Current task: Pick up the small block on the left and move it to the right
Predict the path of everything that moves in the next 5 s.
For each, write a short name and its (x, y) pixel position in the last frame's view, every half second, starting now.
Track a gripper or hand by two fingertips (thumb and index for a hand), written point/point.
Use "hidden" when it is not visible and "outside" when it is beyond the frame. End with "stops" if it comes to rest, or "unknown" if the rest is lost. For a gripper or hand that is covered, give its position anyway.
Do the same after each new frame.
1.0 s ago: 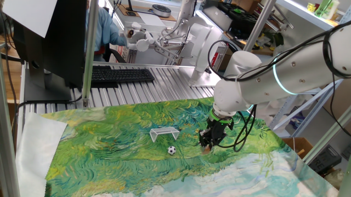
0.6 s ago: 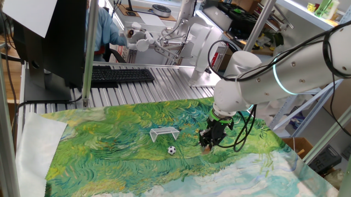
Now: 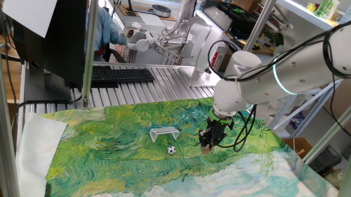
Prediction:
human hand on the right: (131, 31)/(133, 32) (131, 30)/(133, 32) (130, 29)/(132, 30) (130, 27)/(132, 29) (130, 26)/(132, 27) (129, 24)/(132, 25) (129, 22)/(131, 23) stops
gripper: (203, 150)/(208, 149) (201, 149)/(211, 149) (198, 148)/(214, 149) (199, 148)/(213, 148) (199, 147)/(213, 147) (198, 147)/(212, 147) (198, 147)/(212, 147) (198, 147)/(212, 147) (199, 144)/(214, 144) (204, 141)/(217, 140) (204, 141)/(217, 140)

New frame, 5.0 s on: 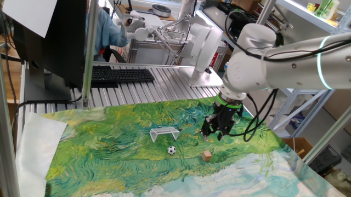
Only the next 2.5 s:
human hand on the left: outside outside (111, 53)/(111, 57) (123, 65)/(123, 70) (108, 62)/(106, 66) outside

